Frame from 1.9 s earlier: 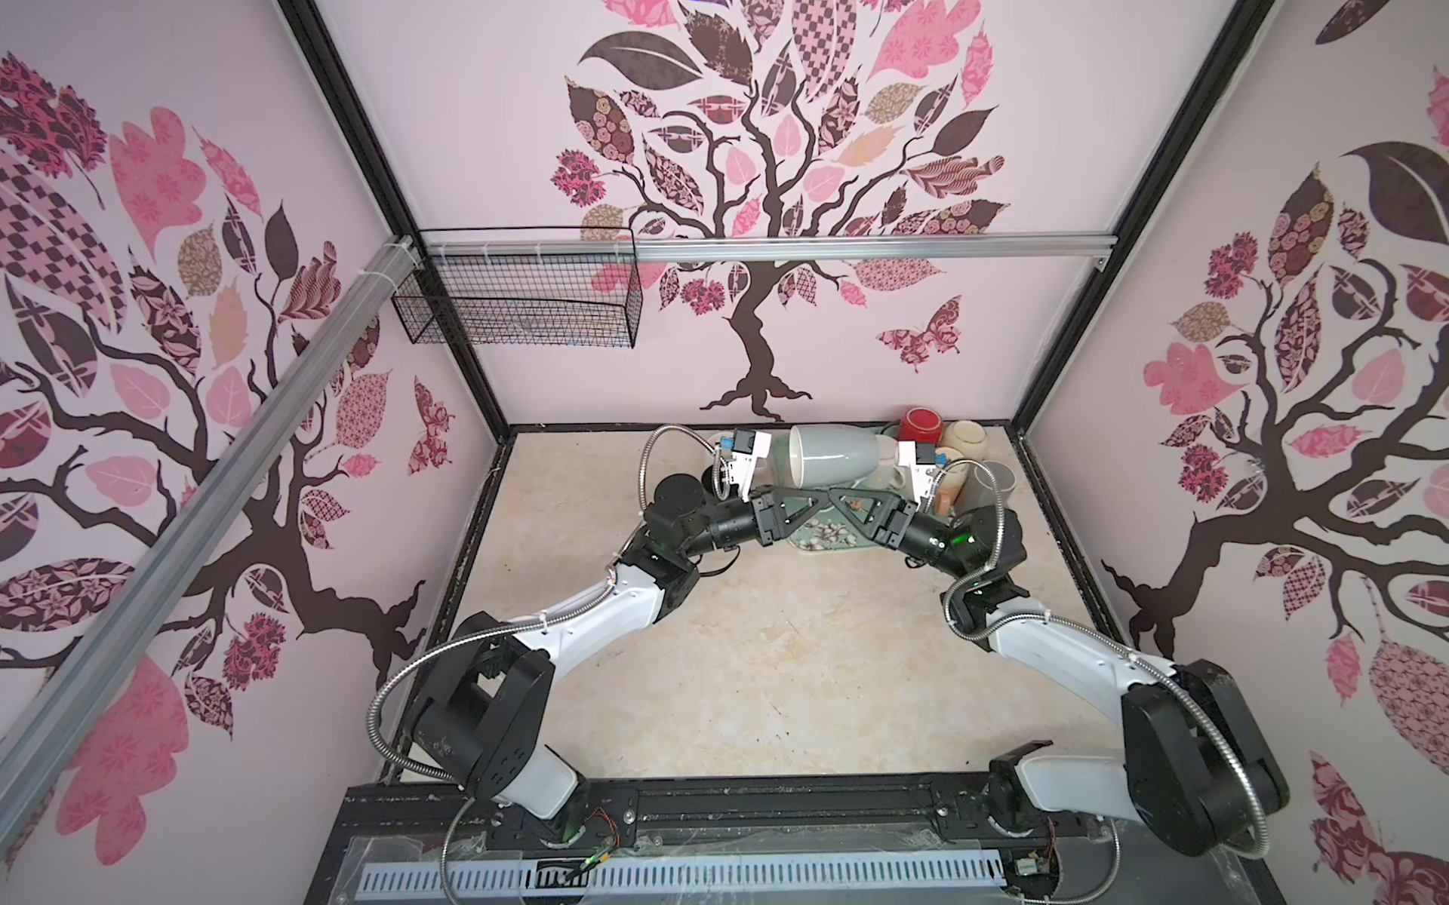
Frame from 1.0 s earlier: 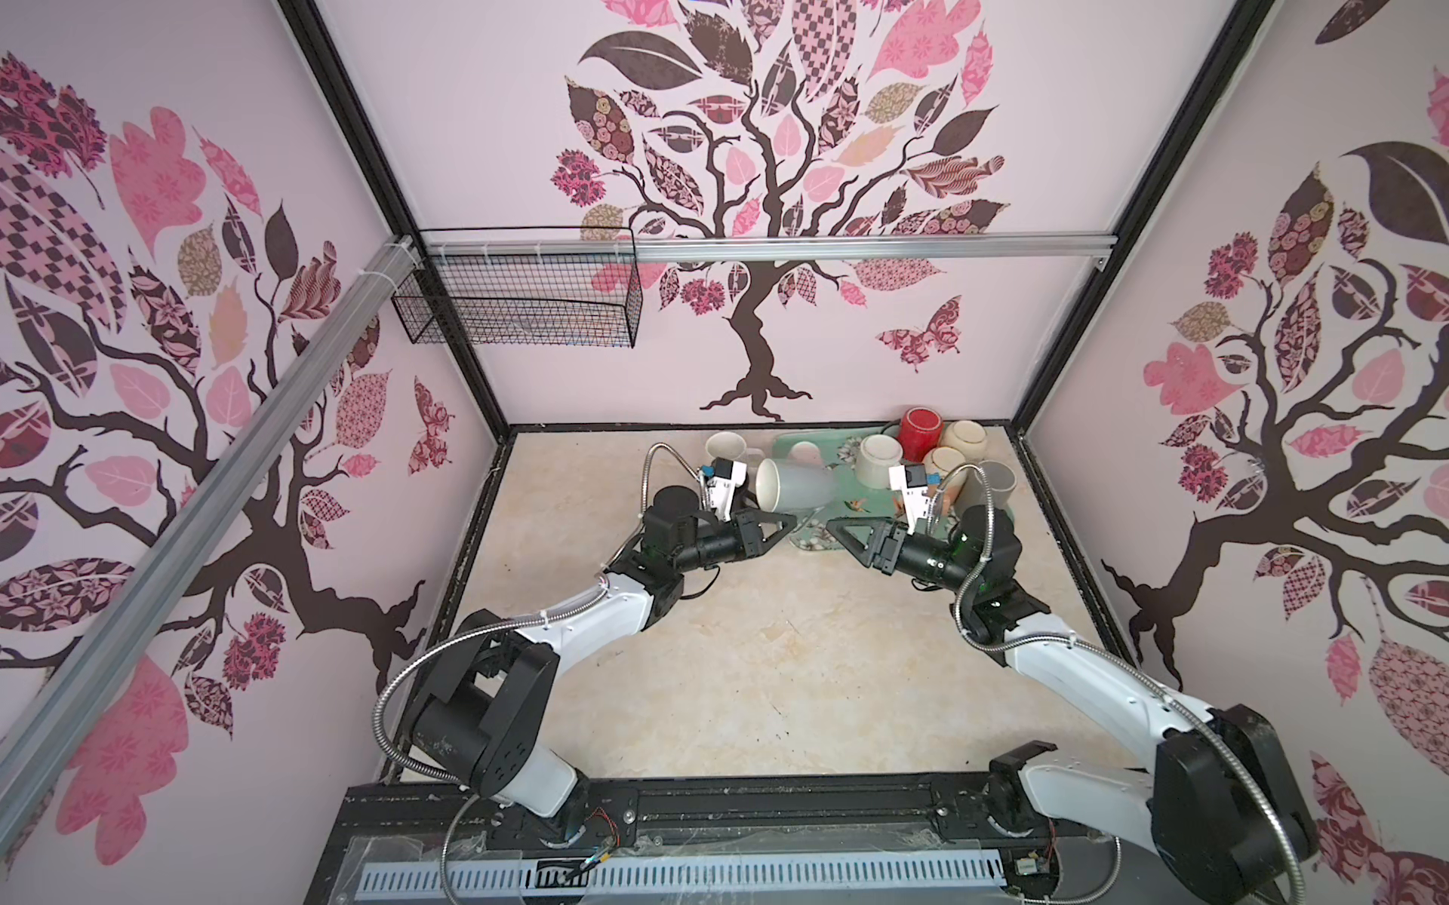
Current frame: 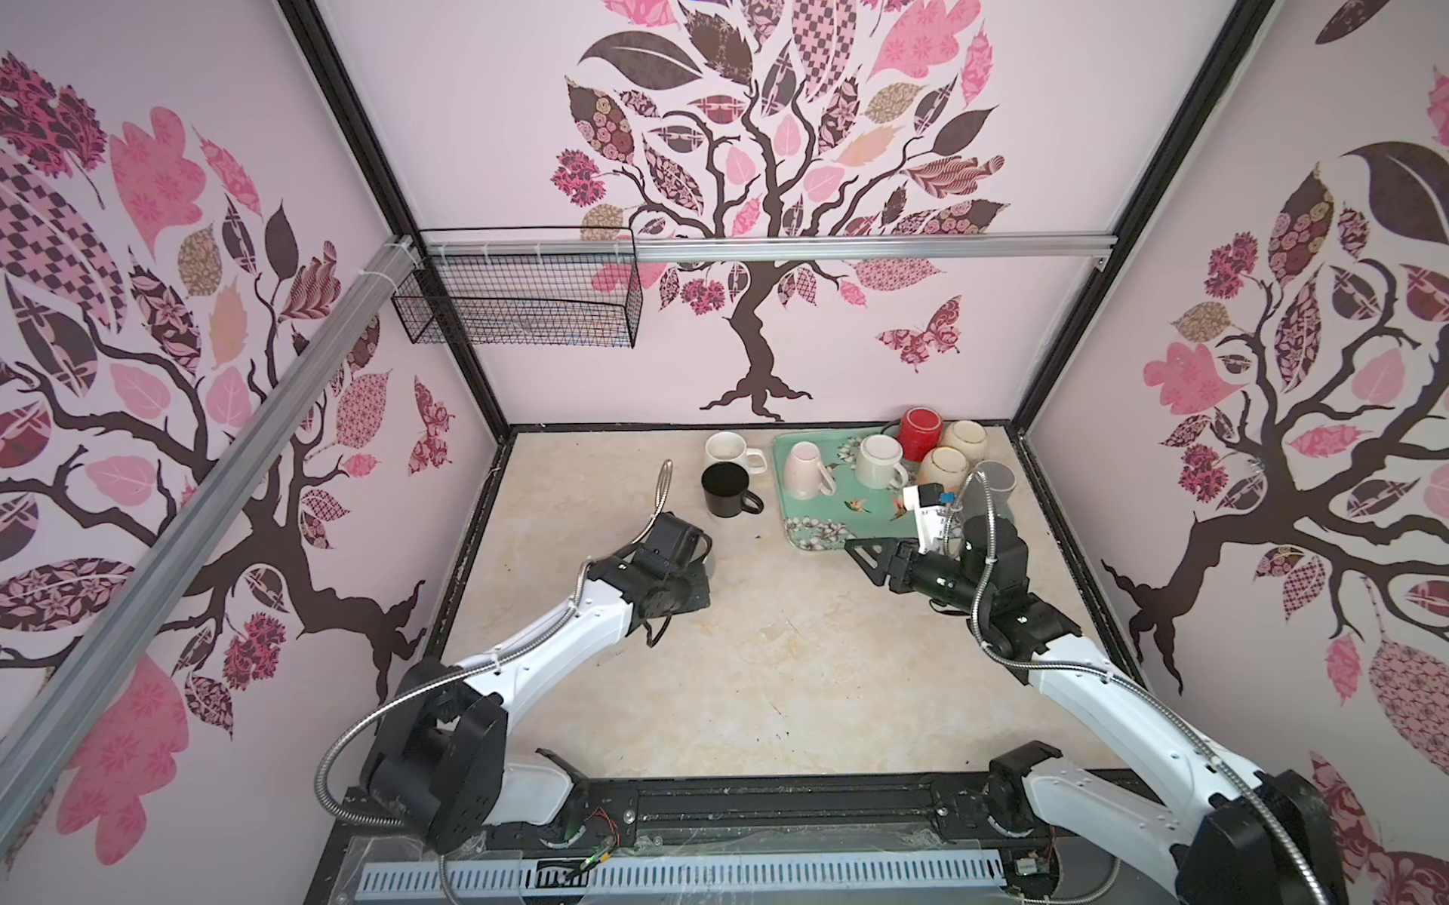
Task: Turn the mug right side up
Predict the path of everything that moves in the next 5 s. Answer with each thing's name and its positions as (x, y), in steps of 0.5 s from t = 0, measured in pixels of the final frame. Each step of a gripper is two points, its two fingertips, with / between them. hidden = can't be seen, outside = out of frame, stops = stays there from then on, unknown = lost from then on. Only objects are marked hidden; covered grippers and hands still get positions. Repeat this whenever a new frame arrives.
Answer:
robot's left gripper: (691, 592)/(697, 591) (705, 577)/(711, 576) (713, 569)/(718, 567) (713, 564)/(727, 559) (709, 541)/(725, 536) (684, 567)/(691, 564) (726, 576)/(727, 575) (751, 553)/(753, 552) (755, 549)/(758, 548) (734, 518)/(743, 517) (714, 532)/(725, 530)
robot's right gripper: (845, 545)/(862, 545) (848, 548)/(866, 548) (849, 552)/(868, 551) (849, 552)/(869, 552) (849, 552)/(869, 552) (848, 553)/(867, 554) (848, 555)/(868, 555) (846, 556)/(867, 556) (840, 548)/(863, 549) (828, 479)/(851, 482) (810, 464)/(835, 460)

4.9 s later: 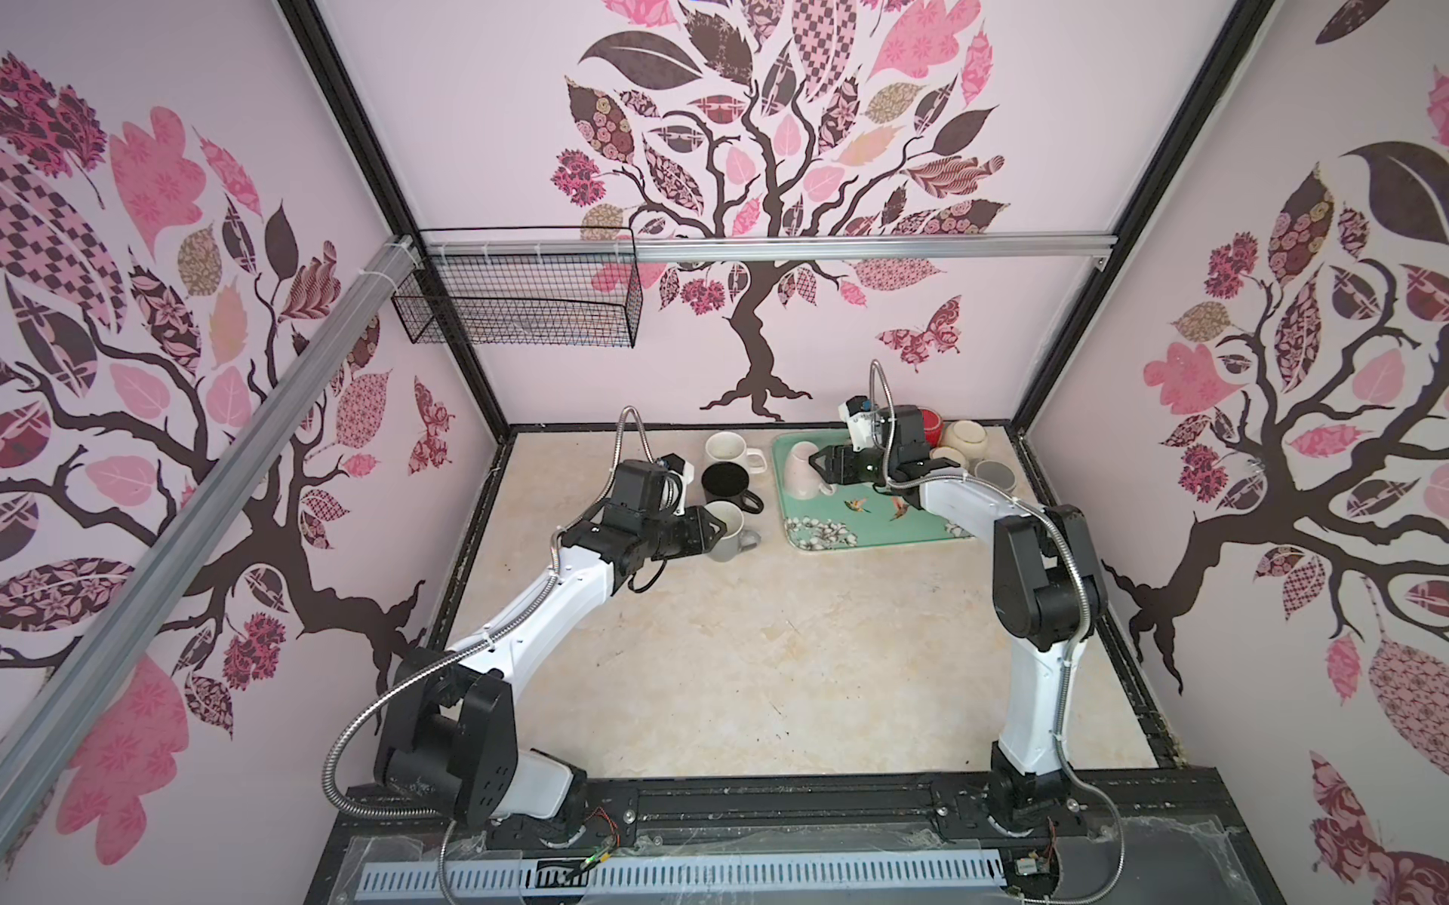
pale pink mug: (806, 471) (806, 471) (806, 471) (805, 472) (805, 474) (808, 478) (811, 482) (820, 493) (838, 516) (830, 508) (822, 502)
robot's left gripper: (715, 532)/(726, 529) (708, 542)/(719, 540) (708, 550)/(719, 548) (704, 561)/(715, 559) (706, 562)/(717, 560) (708, 569)/(719, 567) (709, 572)/(719, 570) (717, 572)/(727, 571) (752, 560)/(765, 563) (737, 540)/(757, 545) (742, 538)/(766, 543)
robot's right gripper: (811, 460)/(835, 457) (814, 486)/(840, 478) (823, 500)/(832, 496) (819, 516)/(821, 515) (818, 508)/(833, 499) (809, 480)/(830, 467) (815, 484)/(821, 481) (832, 525)/(839, 521) (847, 536)/(854, 533) (841, 512)/(848, 512) (823, 532)/(827, 532)

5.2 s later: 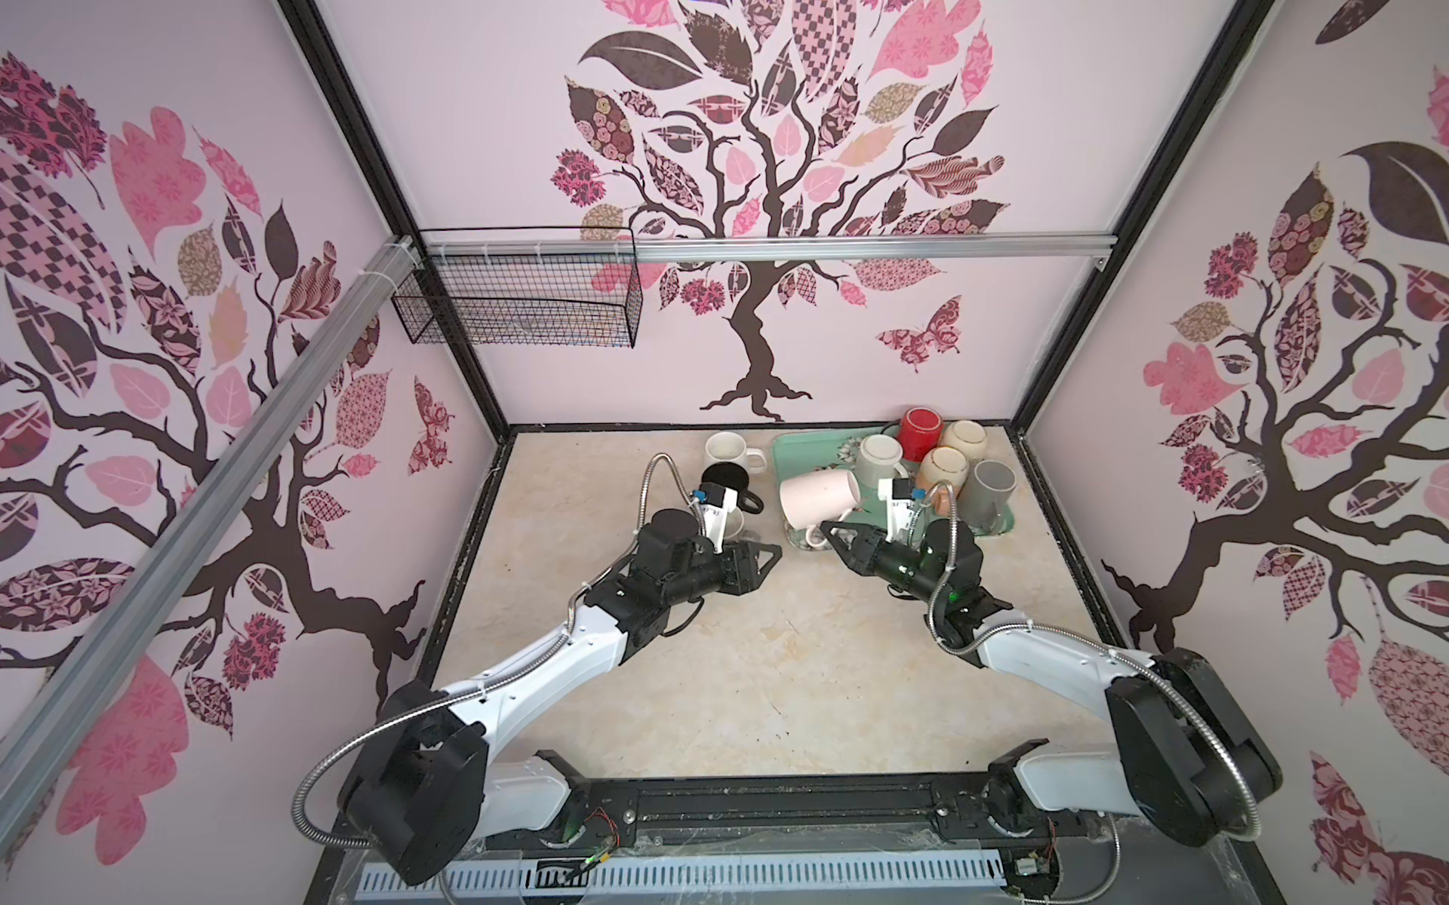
pale pink mug: (820, 500) (821, 484) (820, 475) (815, 475) (810, 475) (762, 492) (686, 521) hidden hidden hidden hidden
robot's left gripper: (761, 552)/(782, 554) (786, 538)/(803, 536) (807, 518)/(816, 516) (812, 517)/(816, 515) (813, 512)/(815, 510) (789, 517)/(792, 515) (701, 552)/(707, 550) (677, 632)/(684, 629) (696, 629)/(703, 625) (716, 614)/(722, 610) (714, 612)/(737, 598)
robot's right gripper: (821, 525)/(825, 526) (820, 510)/(822, 511) (819, 504)/(819, 506) (816, 504)/(816, 505) (817, 501)/(817, 503) (814, 504)/(819, 506) (823, 513)/(831, 513) (828, 517)/(837, 518) (840, 519)/(851, 520) (849, 523)/(859, 525) (850, 525)/(861, 528)

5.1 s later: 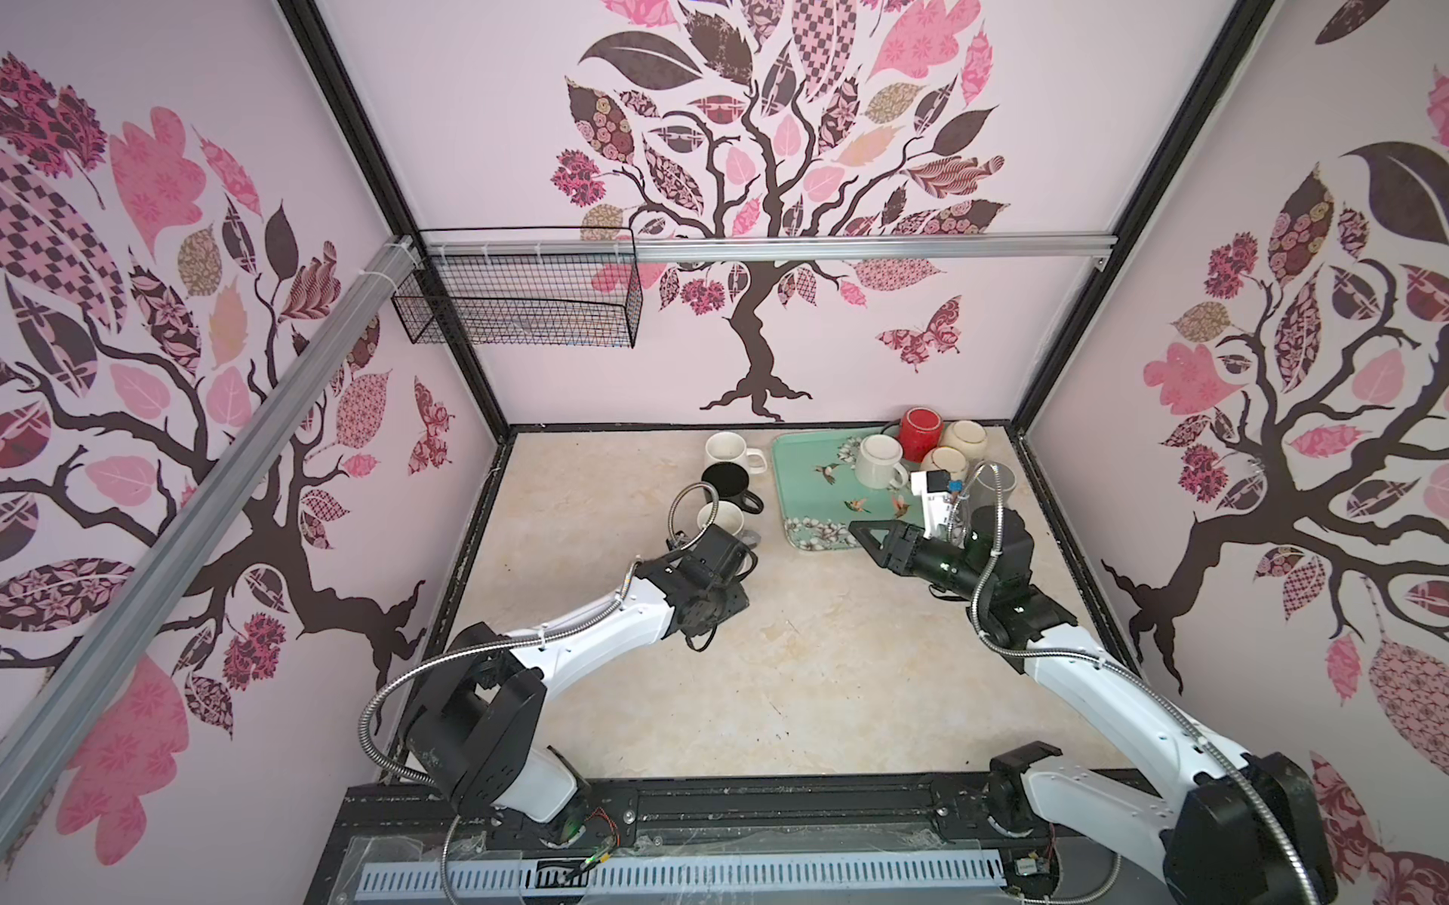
robot's left gripper: (714, 611)/(737, 597) (700, 595)/(725, 582) (681, 603)/(694, 597) (730, 629)/(742, 625) (713, 583)/(715, 582) (706, 621)/(707, 621) (746, 613)/(748, 613) (756, 606)/(758, 606) (702, 564)/(708, 563) (672, 580)/(681, 579) (657, 588)/(668, 586)
robot's right gripper: (851, 525)/(861, 527) (850, 528)/(860, 531) (844, 531)/(853, 535) (843, 538)/(853, 541) (845, 545)/(856, 548) (835, 557)/(847, 560) (838, 562)/(852, 564) (833, 561)/(849, 562) (767, 553)/(791, 552) (760, 551)/(778, 550) (760, 548)/(765, 547)

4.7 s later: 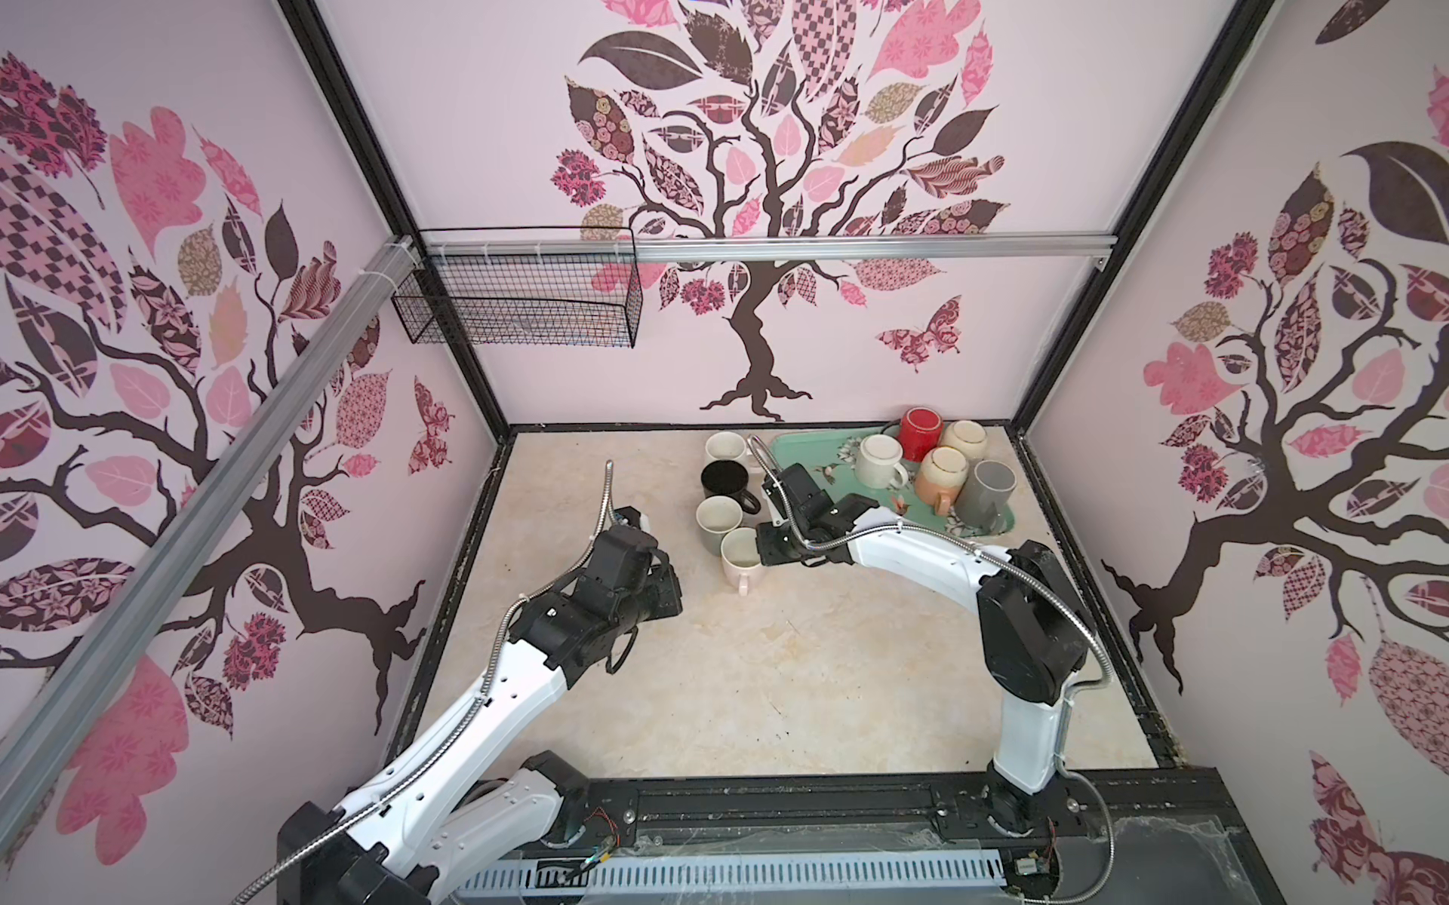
pale pink mug: (743, 559) (738, 568) (722, 572) (709, 579) stops
white mug with red interior: (881, 462) (881, 462) (881, 462) (881, 462) hidden (878, 462) (877, 457) (868, 464) (854, 480) (848, 488) (847, 491)
robot's left gripper: (666, 582)/(676, 580) (651, 589)/(663, 588) (641, 598)/(655, 596) (635, 602)/(655, 600) (667, 575)/(692, 576) (726, 515)/(748, 516) (742, 513)/(763, 514) (739, 518)/(760, 519) (735, 518)/(757, 519) (729, 527)/(751, 528) (728, 529)/(750, 530)
robot's right gripper: (759, 549)/(772, 547) (756, 551)/(759, 550) (735, 549)/(737, 547) (712, 553)/(721, 545) (746, 497)/(762, 488) (860, 451)/(886, 445) (884, 468)/(913, 461) (882, 471)/(895, 469) (871, 498)/(878, 496) (856, 528)/(873, 524) (855, 508)/(870, 505)

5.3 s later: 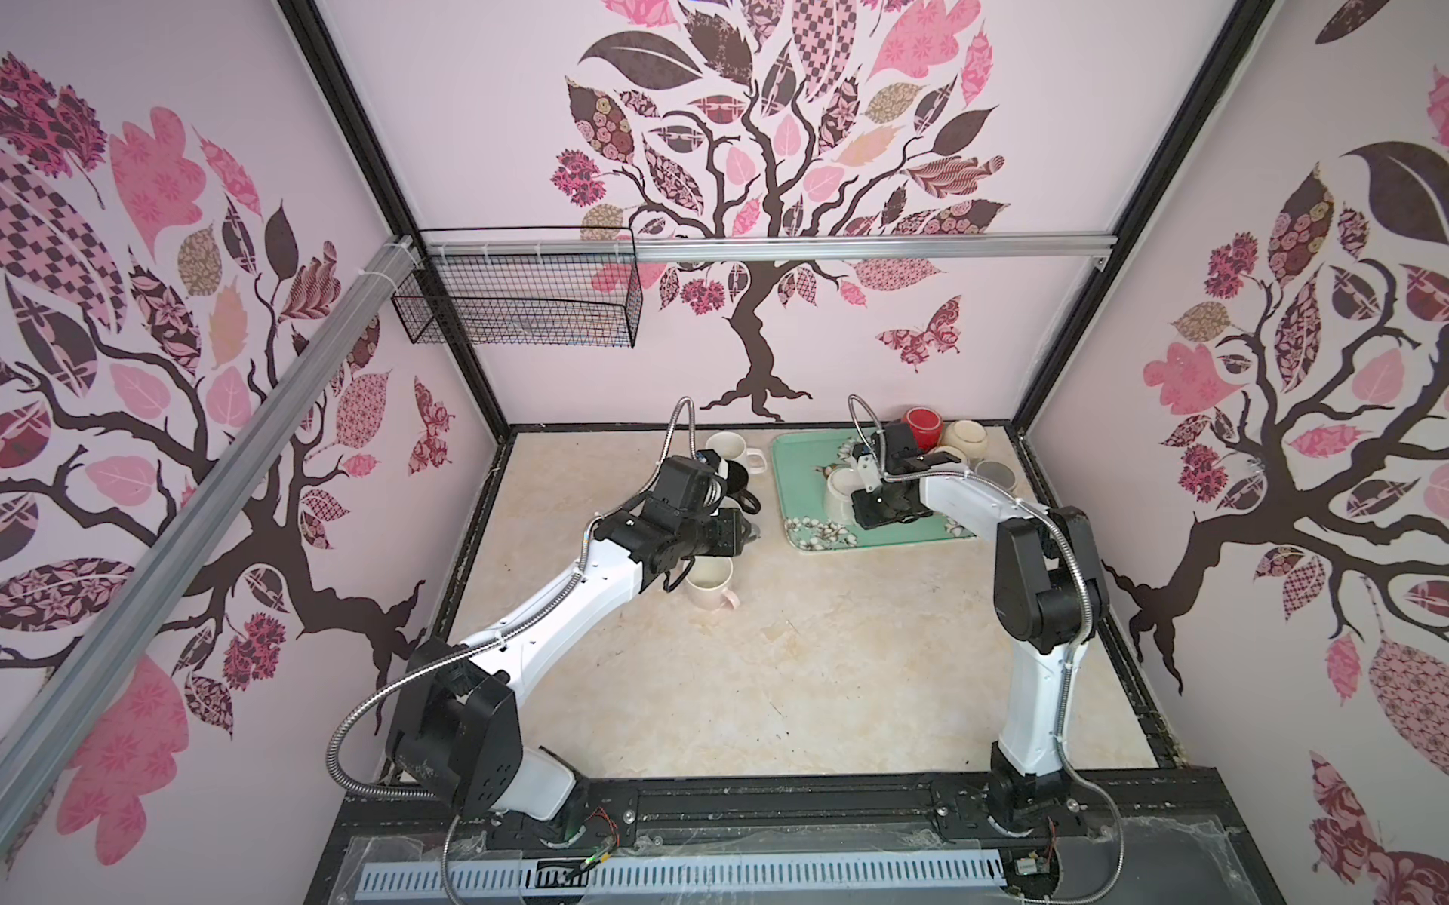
white mug with red interior: (847, 493) (848, 493) (849, 493) (848, 496) (840, 486) (828, 447) (813, 421) (796, 423) (792, 430) (801, 425) (770, 432)
robot's left gripper: (728, 529)/(750, 530) (728, 529)/(750, 530) (727, 533)/(749, 534) (727, 533)/(748, 534) (722, 531)/(745, 531) (721, 515)/(753, 513) (750, 493)/(774, 483) (782, 476)/(795, 465) (799, 478)/(808, 468) (799, 464)/(801, 461) (769, 468)/(772, 465)
robot's right gripper: (857, 519)/(872, 515) (856, 512)/(871, 509) (860, 511)/(868, 509) (857, 510)/(865, 508) (846, 503)/(853, 503) (833, 462)/(838, 464) (824, 441)/(826, 443) (803, 456)/(803, 458) (805, 463)/(805, 465) (809, 458)/(807, 461) (801, 464)/(799, 471)

